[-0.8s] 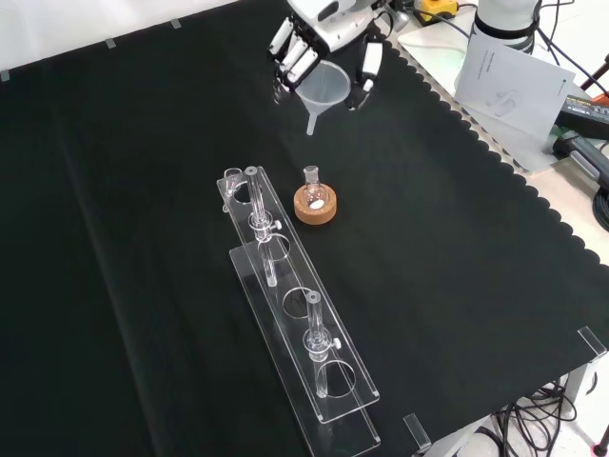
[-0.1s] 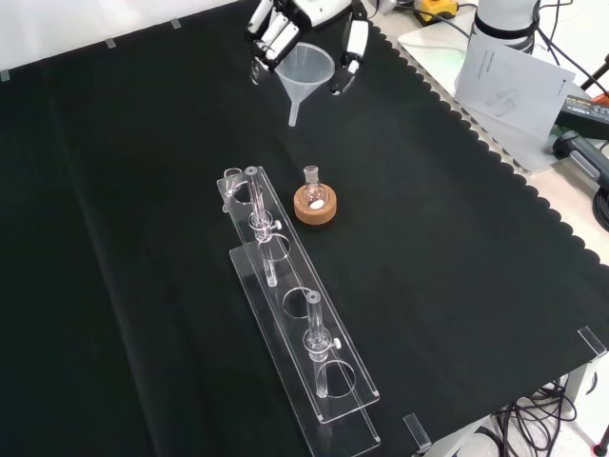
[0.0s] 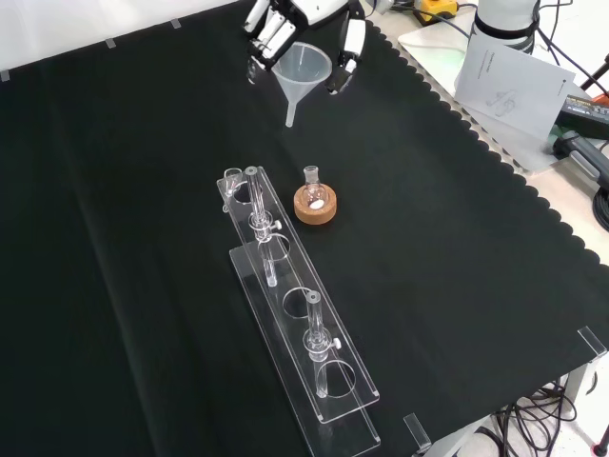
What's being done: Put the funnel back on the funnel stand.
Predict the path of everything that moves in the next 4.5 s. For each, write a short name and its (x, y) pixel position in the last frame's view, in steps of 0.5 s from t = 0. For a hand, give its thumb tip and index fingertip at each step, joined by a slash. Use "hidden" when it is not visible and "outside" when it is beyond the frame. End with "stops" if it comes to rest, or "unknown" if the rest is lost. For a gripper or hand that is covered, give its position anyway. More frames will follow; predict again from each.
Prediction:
translucent plastic funnel: (300, 74) (285, 89) (270, 106) (250, 127) (247, 145) (247, 163) (246, 175) stops
white five-fingered robot hand: (329, 92)/(261, 73) (318, 105)/(244, 89) (304, 121)/(228, 107) (285, 143)/(209, 131) (282, 159)/(207, 151) (283, 171)/(207, 167) (296, 169)/(212, 166) (317, 144)/(223, 136) (330, 107)/(238, 87) (336, 86)/(246, 58)

